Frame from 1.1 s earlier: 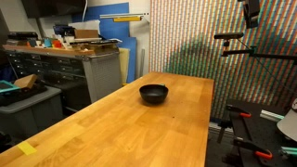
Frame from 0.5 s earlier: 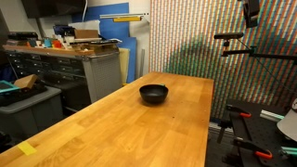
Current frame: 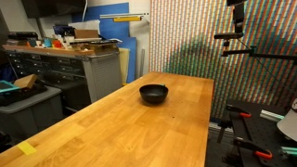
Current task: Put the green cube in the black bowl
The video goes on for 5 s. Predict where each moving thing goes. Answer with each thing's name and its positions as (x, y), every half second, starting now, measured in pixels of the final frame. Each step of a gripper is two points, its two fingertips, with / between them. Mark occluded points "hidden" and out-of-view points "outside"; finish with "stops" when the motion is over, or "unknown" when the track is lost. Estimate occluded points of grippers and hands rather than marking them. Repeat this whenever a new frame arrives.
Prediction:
gripper: (237, 32)/(239, 33) (219, 40)/(218, 43) (199, 50)/(194, 52) (184, 60)/(178, 62) (176, 66)/(169, 70) (171, 71)/(164, 75) (168, 74)/(162, 77) (167, 78)/(161, 82) (166, 82)/(160, 86) (166, 86)/(162, 89) (164, 83)/(161, 85)

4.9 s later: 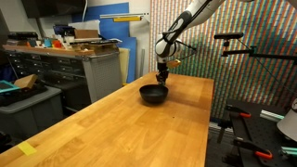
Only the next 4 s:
green cube: (162, 84) (160, 77) (158, 71) (159, 75) (159, 82) (158, 88) (157, 92) hidden hidden
gripper: (164, 85)/(161, 86) (163, 78)/(160, 79) (161, 72)/(158, 74) (161, 76)/(158, 78) (163, 82)/(160, 84) (161, 89)/(159, 91) (159, 91)/(156, 94) (157, 84)/(152, 88) (158, 69)/(152, 72)

